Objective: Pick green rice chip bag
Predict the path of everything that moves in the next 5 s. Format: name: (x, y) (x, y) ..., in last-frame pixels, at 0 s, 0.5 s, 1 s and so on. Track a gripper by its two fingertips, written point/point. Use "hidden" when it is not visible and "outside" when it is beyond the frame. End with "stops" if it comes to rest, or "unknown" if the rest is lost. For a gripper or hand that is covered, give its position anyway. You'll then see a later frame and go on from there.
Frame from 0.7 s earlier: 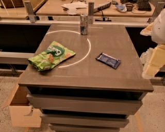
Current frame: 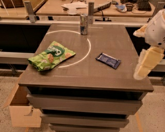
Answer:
green rice chip bag: (51, 56) (51, 56) (51, 56) (51, 56) (51, 56) (51, 56) (50, 56) (49, 56) (47, 55) (49, 55) (55, 55)
robot gripper: (137, 78)/(134, 34) (121, 78)/(121, 36) (106, 78)/(107, 37) (92, 77)/(94, 38) (79, 72)/(83, 38) (66, 68)/(71, 38) (57, 66)/(61, 41) (52, 65)/(54, 44) (51, 64)/(53, 44) (53, 62)/(55, 44) (60, 55)/(62, 44)

